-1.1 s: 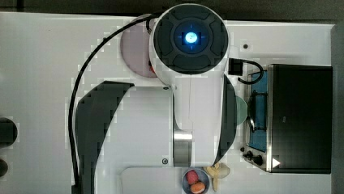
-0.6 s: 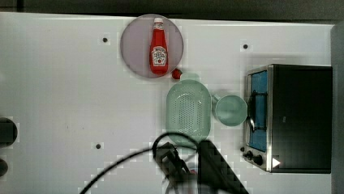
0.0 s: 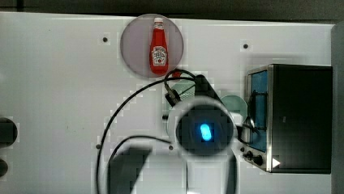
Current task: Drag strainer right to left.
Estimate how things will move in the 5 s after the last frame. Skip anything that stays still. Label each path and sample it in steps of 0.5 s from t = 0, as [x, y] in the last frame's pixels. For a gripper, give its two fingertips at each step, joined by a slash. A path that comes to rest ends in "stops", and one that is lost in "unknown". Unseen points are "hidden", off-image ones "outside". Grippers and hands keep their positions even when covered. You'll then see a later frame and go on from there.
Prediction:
green oval strainer: [188, 113] [188, 113] [188, 113] [180, 112] [168, 111] [156, 114] [139, 115] [122, 115] [104, 111] [91, 109] [82, 108]
gripper: [194, 132]/[175, 105] [186, 132]/[176, 110] [174, 119]/[170, 97] [168, 122]/[166, 101] [150, 122]/[147, 101] [137, 125]/[137, 104] [119, 124]/[120, 102] [103, 124]/[104, 103] [86, 120]/[87, 98] [74, 118]/[76, 97] [66, 117]/[69, 96]

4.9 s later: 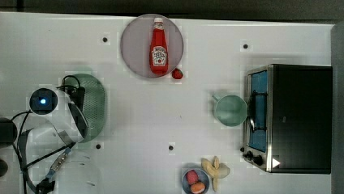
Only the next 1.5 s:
green oval strainer: [83, 108] [78, 109] stops
gripper: [68, 117]/[71, 96] [63, 122]/[65, 101] [62, 135]/[59, 110] [79, 120]/[59, 87]

